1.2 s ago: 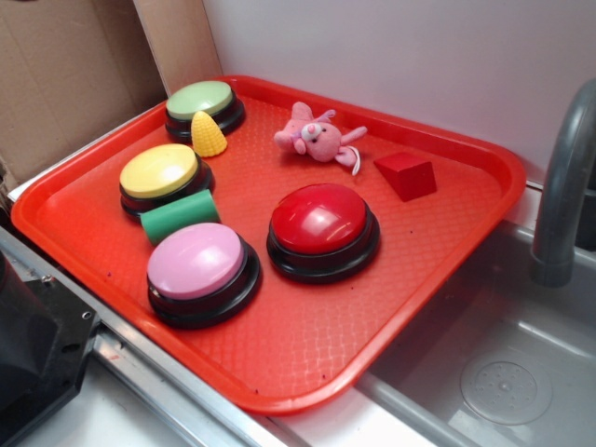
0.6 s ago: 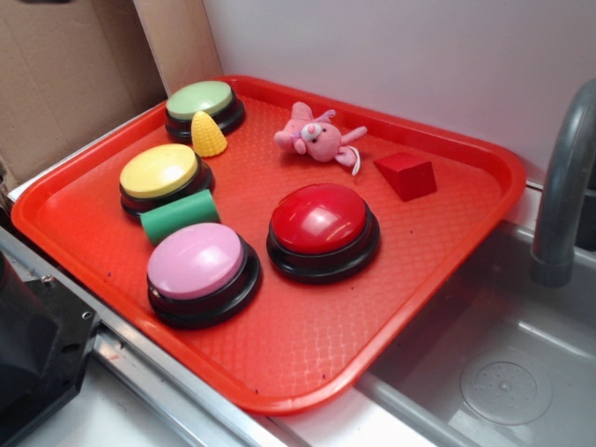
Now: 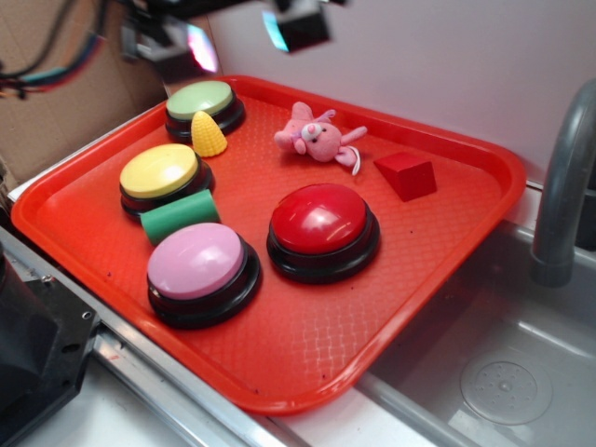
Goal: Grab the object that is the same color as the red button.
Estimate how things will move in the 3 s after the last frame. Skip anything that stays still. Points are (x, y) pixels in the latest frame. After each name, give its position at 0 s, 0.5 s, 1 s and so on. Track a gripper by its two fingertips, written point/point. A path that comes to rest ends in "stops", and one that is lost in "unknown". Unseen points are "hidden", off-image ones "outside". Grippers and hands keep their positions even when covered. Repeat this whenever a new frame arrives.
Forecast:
red triangular block: (407, 175) (407, 175) (407, 175) (408, 174) (369, 136) (320, 88) (271, 40)
robot's right gripper: (216, 79)/(308, 50) (331, 139)/(411, 118) (376, 172)/(452, 162) (382, 190)/(456, 183) (386, 186)/(444, 179) (350, 152)/(408, 159) (260, 47)/(312, 61)

